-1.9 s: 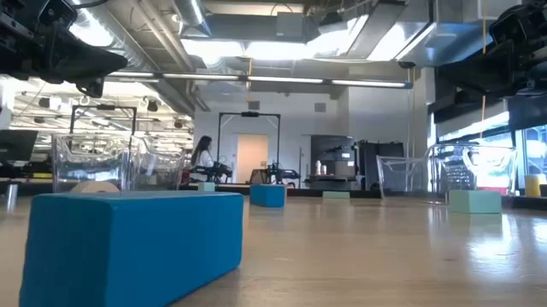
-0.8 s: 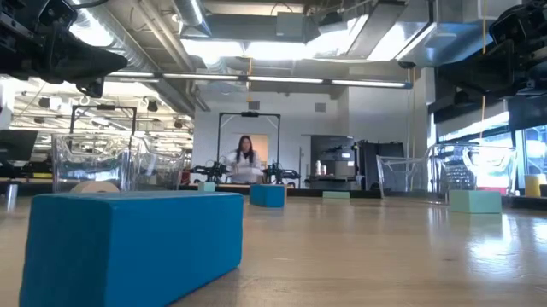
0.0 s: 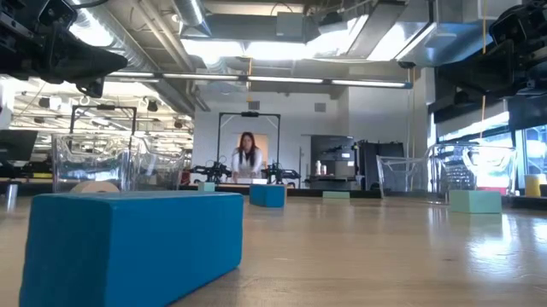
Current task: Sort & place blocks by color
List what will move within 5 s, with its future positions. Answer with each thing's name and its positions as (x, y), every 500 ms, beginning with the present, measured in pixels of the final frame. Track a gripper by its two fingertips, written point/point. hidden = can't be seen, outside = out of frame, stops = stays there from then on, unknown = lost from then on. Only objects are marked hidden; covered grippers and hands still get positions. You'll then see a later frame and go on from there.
robot's left gripper: (129, 67)/(129, 67) (129, 67)/(129, 67) (129, 67)/(129, 67) (129, 66)/(129, 66) (129, 66)/(129, 66) (129, 66)/(129, 66) (129, 66)/(129, 66) (130, 66)/(130, 66) (135, 16)/(135, 16) outside outside
robot's right gripper: (439, 70)/(439, 70) (438, 48)/(437, 48) (435, 54)/(434, 54) (437, 74)/(437, 75) stops

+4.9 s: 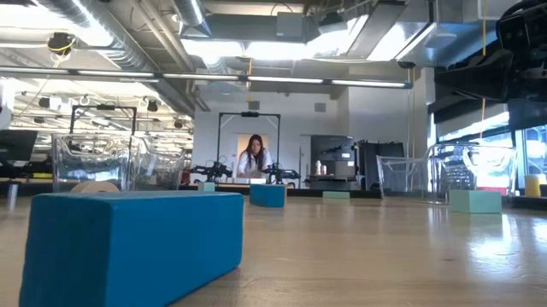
robot's left gripper: outside outside (145, 74)/(145, 74) (145, 85)/(145, 85) (141, 93)/(141, 93) (119, 108)/(119, 108) (113, 113)/(126, 104) (109, 133)/(132, 125) (103, 165)/(124, 168) (95, 177)/(113, 186) (93, 177)/(112, 186)
robot's right gripper: (436, 78)/(435, 78) (436, 78)/(435, 78) (429, 81)/(428, 81) (423, 84)/(422, 85) stops

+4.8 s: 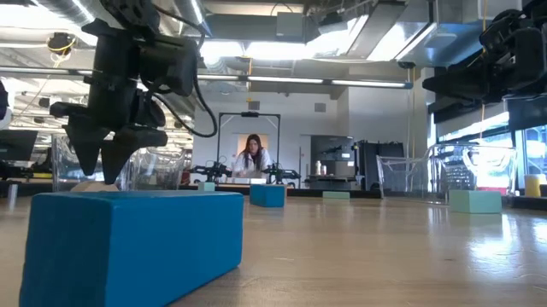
tan semicircular block: (94, 193) (94, 193) (92, 193) (118, 162) (144, 132) (161, 109) (147, 121) (133, 151) (125, 187) stops
robot's left gripper: (95, 177)/(113, 185) (90, 184)/(109, 192) (87, 196)/(106, 204) (96, 198)/(107, 203) (157, 163)/(167, 165) (167, 107)/(177, 110) (148, 130)/(158, 133) (140, 164)/(151, 166) (137, 168)/(152, 171) (186, 117)/(198, 118) (201, 72)/(210, 66)
robot's right gripper: (423, 84)/(423, 84) (423, 84)/(423, 84) (423, 84)/(423, 84) (423, 84)/(423, 84) (434, 73)/(433, 74) (438, 70)/(438, 71) (454, 61)/(453, 62) (454, 66)/(453, 67) (454, 66)/(453, 67) (440, 73)/(439, 73) (430, 91)/(429, 91)

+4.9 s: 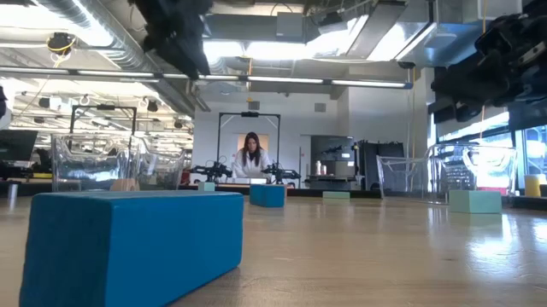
robot's left gripper: (202, 80)/(212, 76) (180, 47)/(190, 36) (155, 55)/(162, 43) (146, 46)/(150, 32) (146, 46)/(150, 33) stops
robot's right gripper: (432, 87)/(431, 87) (419, 90)/(419, 91) (400, 97)/(400, 98) (364, 107)/(363, 109) (349, 103)/(347, 105) (330, 113)/(320, 115) (283, 158)/(279, 153) (280, 173)/(276, 169) (282, 191)/(276, 186) (272, 203)/(268, 199) (268, 200)/(268, 198)

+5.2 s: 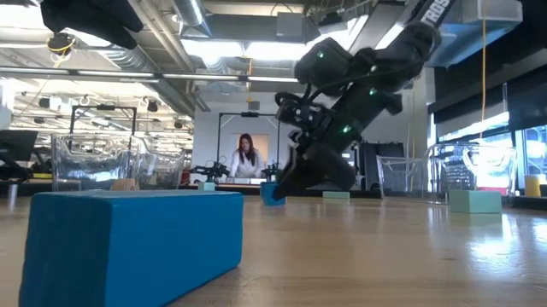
small blue block: (273, 194) (331, 121) (416, 118) (457, 151) (471, 165) (472, 189) (472, 194) stops
robot's left gripper: (143, 50)/(147, 35) (146, 55)/(152, 41) (153, 67)/(159, 56) (155, 66)/(162, 55) (164, 70)/(174, 62) (164, 71)/(174, 62) (148, 83)/(150, 76) (133, 86)/(130, 76) (73, 77)/(50, 50) outside outside
robot's right gripper: (275, 191)/(274, 189) (333, 118)/(334, 118) (429, 113)/(431, 112) (458, 157)/(461, 156) (459, 166)/(464, 164) (441, 155)/(447, 152) (388, 101)/(385, 107) (411, 37)/(395, 47) (417, 19)/(400, 30) stops

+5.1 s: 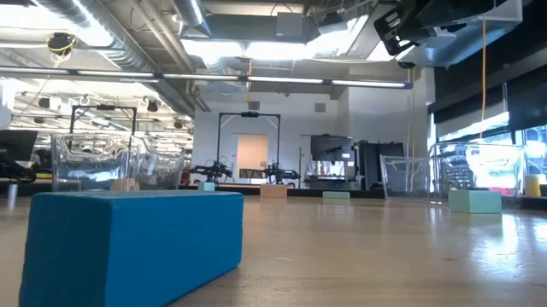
tan rectangular block: hidden hidden hidden hidden hidden hidden hidden hidden hidden (124, 68) (162, 82)
robot's left gripper: outside outside outside outside outside outside outside outside outside (153, 77)/(154, 76) (158, 101)/(166, 104)
robot's right gripper: (417, 19)/(400, 30) (417, 19)/(400, 30) (416, 18)/(399, 29) (416, 18)/(399, 29) (416, 18)/(399, 29) (416, 18)/(399, 29) (416, 18)/(399, 29) (416, 18)/(399, 29) (389, 42)/(378, 49) (371, 59)/(365, 63) (371, 60)/(366, 64)

